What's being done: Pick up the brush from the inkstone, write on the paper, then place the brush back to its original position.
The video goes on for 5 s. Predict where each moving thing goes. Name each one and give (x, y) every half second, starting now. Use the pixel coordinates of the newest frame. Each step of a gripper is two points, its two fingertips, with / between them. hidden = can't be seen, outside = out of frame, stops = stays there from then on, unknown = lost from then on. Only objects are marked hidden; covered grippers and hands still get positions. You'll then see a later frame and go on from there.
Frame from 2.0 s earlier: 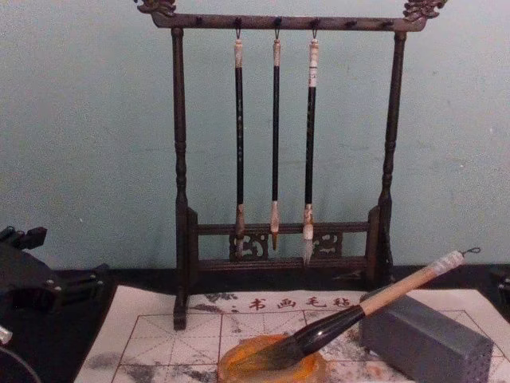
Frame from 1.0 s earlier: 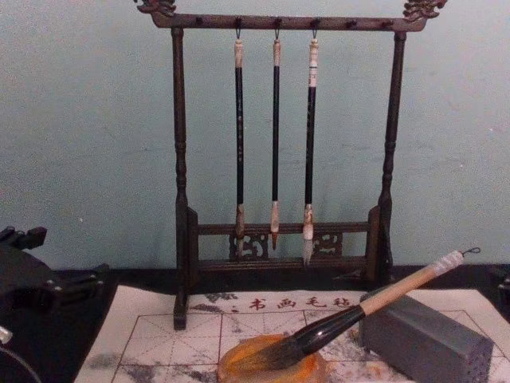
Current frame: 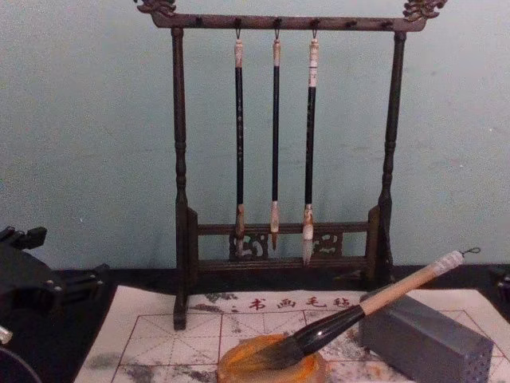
robot's right gripper: (495, 270)/outside (490, 254)/outside (473, 247)/outside (453, 240)/(492, 272) (436, 236)/(465, 280) (417, 236)/(442, 282) (417, 234)/(441, 281) (419, 233)/(443, 280) (419, 233)/(443, 280) (419, 233)/(443, 280) (422, 241)/(438, 272)

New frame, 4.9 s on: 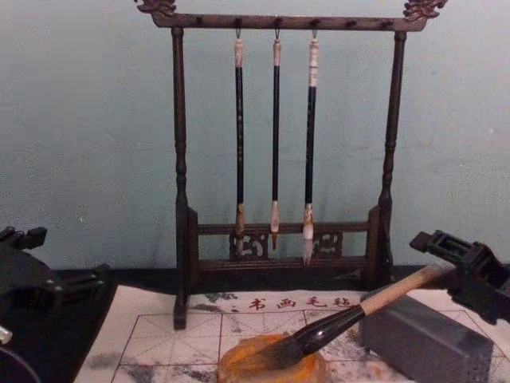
large calligraphy brush with wooden handle: (344, 319) (343, 318) (343, 318) (349, 303) (346, 292) (338, 285) (328, 277) (310, 278) (283, 300) (260, 317) (242, 327)
robot's right gripper: (421, 239)/(439, 275) (428, 252)/(435, 264) (430, 253)/(435, 263) (435, 245)/(439, 256) (438, 228)/(441, 239) (429, 220)/(432, 231) (416, 214)/(419, 224) (395, 204)/(398, 215) (359, 213)/(362, 222) (331, 222)/(336, 230) (307, 223)/(313, 229)

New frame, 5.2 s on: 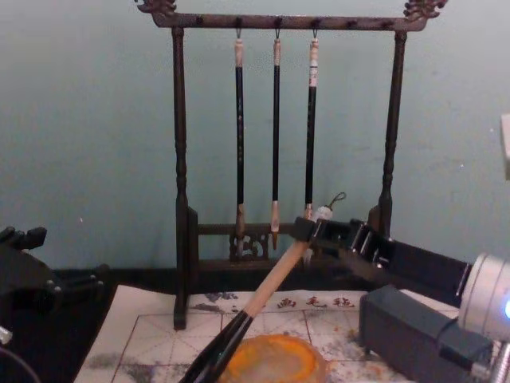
large calligraphy brush with wooden handle: (236, 330) (236, 336) (239, 337) (248, 333) (258, 328) (265, 321) (271, 311) (278, 300) (294, 294) (317, 289) (328, 293)
robot's right gripper: (301, 225)/(307, 231) (296, 234)/(302, 239) (299, 233)/(306, 238) (310, 230)/(317, 235) (318, 224)/(325, 229) (326, 219)/(332, 224) (334, 205)/(340, 211) (344, 198)/(349, 205) (360, 198)/(366, 205) (385, 194)/(391, 201) (397, 203)/(403, 210)

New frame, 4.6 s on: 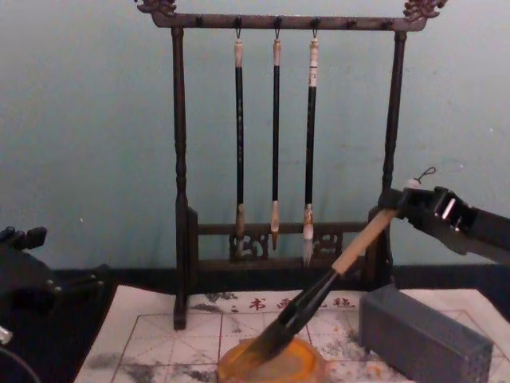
large calligraphy brush with wooden handle: (322, 288) (329, 294) (336, 300) (340, 309) (341, 314) stops
robot's right gripper: (388, 195)/(394, 202) (398, 205)/(405, 212) (407, 217)/(413, 224) (419, 235)/(425, 243) (421, 246)/(428, 254) (423, 255)/(430, 263) (424, 255)/(430, 264) (423, 255)/(430, 264) (415, 247)/(434, 272) (410, 239)/(440, 278) (419, 234)/(449, 273)

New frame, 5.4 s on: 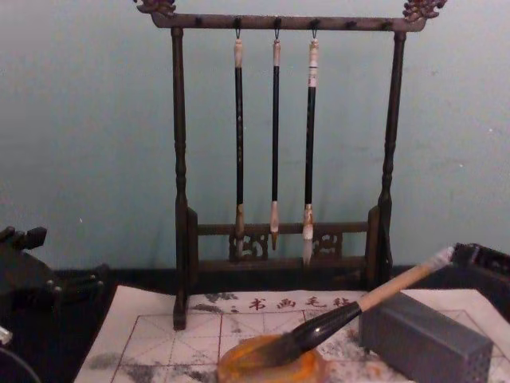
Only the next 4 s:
robot's right gripper: (457, 251)/(496, 278) (469, 285)/outside stops

